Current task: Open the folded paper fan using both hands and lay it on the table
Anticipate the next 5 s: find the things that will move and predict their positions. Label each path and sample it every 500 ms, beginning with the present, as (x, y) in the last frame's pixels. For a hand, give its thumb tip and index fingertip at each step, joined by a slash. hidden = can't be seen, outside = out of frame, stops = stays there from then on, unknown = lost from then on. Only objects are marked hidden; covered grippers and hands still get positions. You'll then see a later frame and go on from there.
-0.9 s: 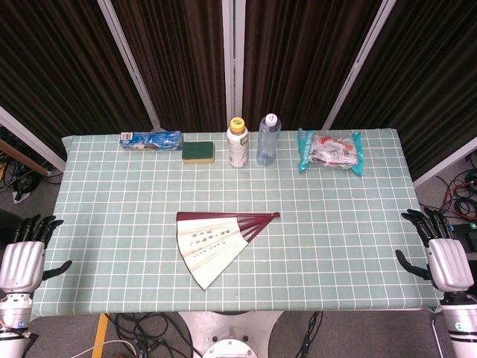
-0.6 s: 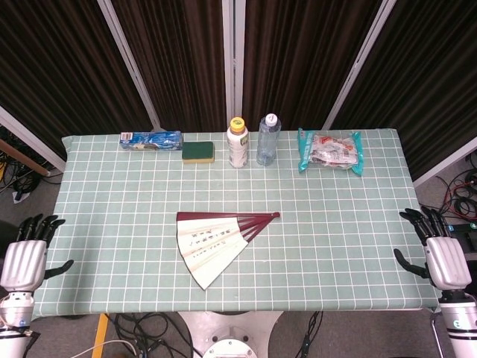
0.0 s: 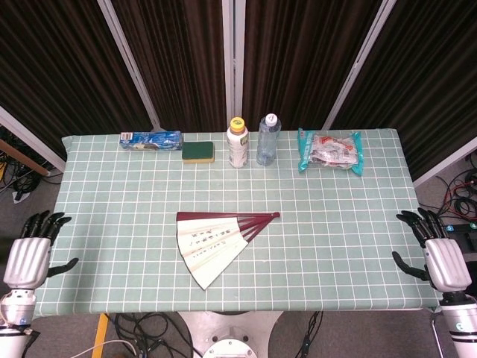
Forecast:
paper folding fan with dark red ribs: (216, 241) (216, 241) (216, 241) (216, 241) (216, 241) (216, 242) (216, 240) (208, 224) (197, 200) (200, 207) (206, 209)
left robot hand: (78, 260)/(71, 219) (140, 233)/(148, 199) (187, 222)/(200, 195) (208, 224)/(220, 199) (214, 225)/(225, 205) (219, 226)/(227, 211) (222, 223)/(225, 213) (210, 211)/(205, 205) (194, 199)/(183, 194) (200, 201)/(189, 195) (207, 202)/(195, 196)
right robot hand: (394, 253)/(397, 216) (391, 249)/(393, 212) (397, 248)/(399, 211) (402, 248)/(405, 211) (405, 249)/(409, 212) (408, 249)/(412, 212) (406, 249)/(410, 212) (376, 252)/(374, 215) (322, 248)/(310, 217) (263, 229)/(250, 201) (227, 225)/(224, 197)

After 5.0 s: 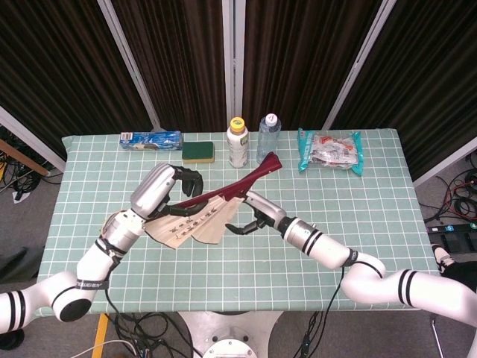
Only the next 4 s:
paper folding fan with dark red ribs: (206, 209) (204, 207) (219, 197) (227, 200) (227, 196) (232, 199) (236, 208) (229, 216) (231, 222)
left robot hand: (207, 202)/(195, 196) (206, 203)/(194, 198) (190, 209)/(180, 204) (176, 219)/(177, 210) (170, 215)/(175, 201) (171, 221)/(179, 206) (178, 234)/(187, 216) (184, 242)/(198, 219) (188, 259)/(207, 219)
right robot hand: (227, 225)/(224, 197) (224, 205)/(225, 189) (252, 186)/(245, 174) (284, 187)/(277, 181) (293, 190)/(286, 181) (301, 200)/(294, 189) (308, 212)/(300, 199) (315, 228)/(304, 203) (326, 234)/(317, 197)

